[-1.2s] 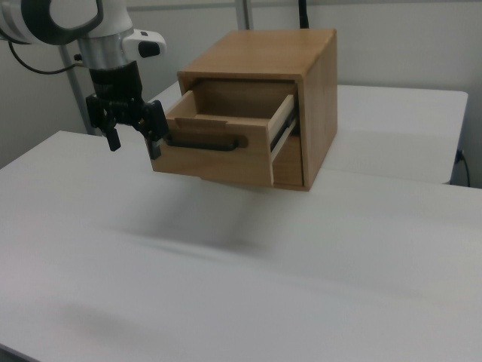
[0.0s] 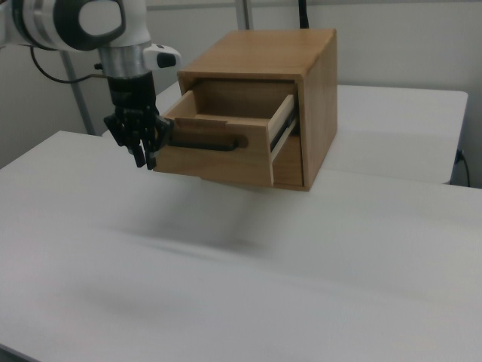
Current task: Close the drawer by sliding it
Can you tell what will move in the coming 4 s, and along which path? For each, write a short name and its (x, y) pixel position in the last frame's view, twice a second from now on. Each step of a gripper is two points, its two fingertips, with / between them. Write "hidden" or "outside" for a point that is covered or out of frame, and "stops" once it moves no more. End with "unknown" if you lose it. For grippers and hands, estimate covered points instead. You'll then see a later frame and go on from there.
wooden drawer with black handle: (222, 134) (223, 132) (225, 129) (233, 120) (240, 111) (246, 105) (250, 104) stops
gripper: (153, 168)/(143, 166) (179, 160)/(170, 159) (196, 151)/(187, 150) (212, 137)/(204, 136) (225, 124)/(218, 123) (227, 114)/(224, 114) (238, 111)/(234, 109) (220, 133)/(195, 126) (180, 138)/(151, 127)

